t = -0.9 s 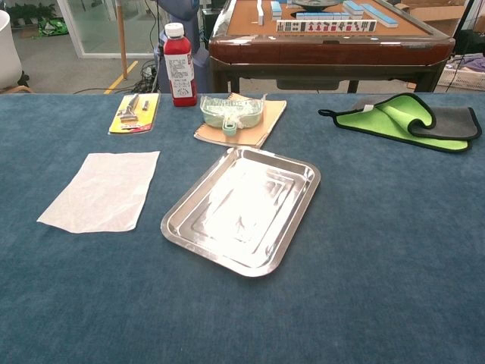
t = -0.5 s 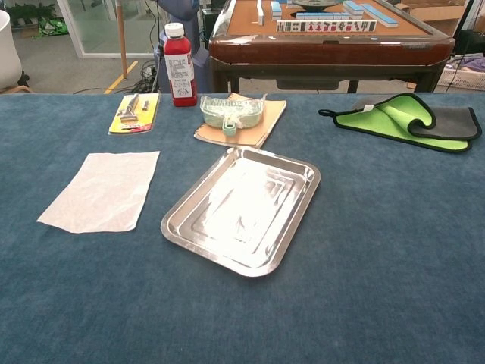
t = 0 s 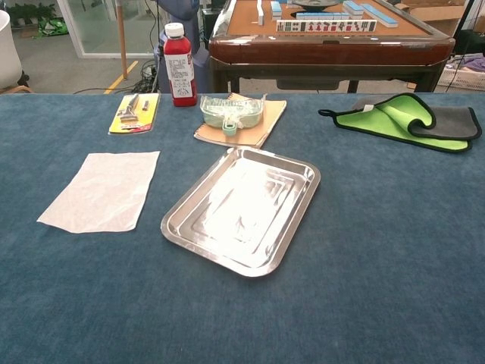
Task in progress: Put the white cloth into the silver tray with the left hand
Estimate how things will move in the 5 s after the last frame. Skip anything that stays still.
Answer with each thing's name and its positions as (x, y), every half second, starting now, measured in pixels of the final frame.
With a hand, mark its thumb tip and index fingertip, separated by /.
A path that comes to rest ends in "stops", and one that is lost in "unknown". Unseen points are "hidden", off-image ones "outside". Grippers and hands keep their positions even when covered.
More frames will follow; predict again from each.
white cloth: (105, 193) (105, 193) (105, 193) (105, 193) (105, 192) (108, 188) (121, 169) (173, 152) (239, 210) (247, 206) (251, 201)
left robot hand: outside (0, 211)/(31, 180) (23, 217)/(49, 193) (44, 222)/(63, 203) (57, 222)/(65, 210) (61, 211)/(60, 206) (76, 180)/(73, 176) (127, 159)/(126, 155) (181, 209)/(183, 206) (189, 209)/(190, 206) (197, 201)/(198, 198)

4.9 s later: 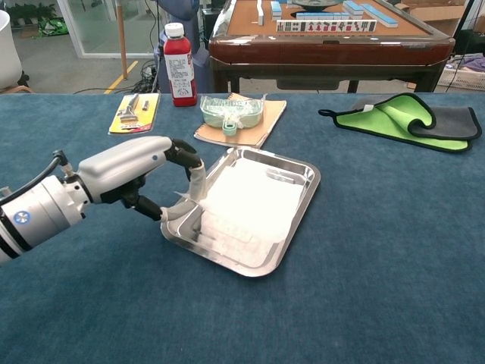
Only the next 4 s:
white cloth: (250, 202) (253, 197) (256, 191) (257, 189) (251, 200) (244, 207) stops
left robot hand: (196, 202)/(196, 200) (201, 193)/(202, 190) (207, 183)/(209, 180) (209, 179)/(212, 178) (201, 184)/(212, 178) (169, 173)/(187, 154) (70, 155)/(89, 134) outside outside

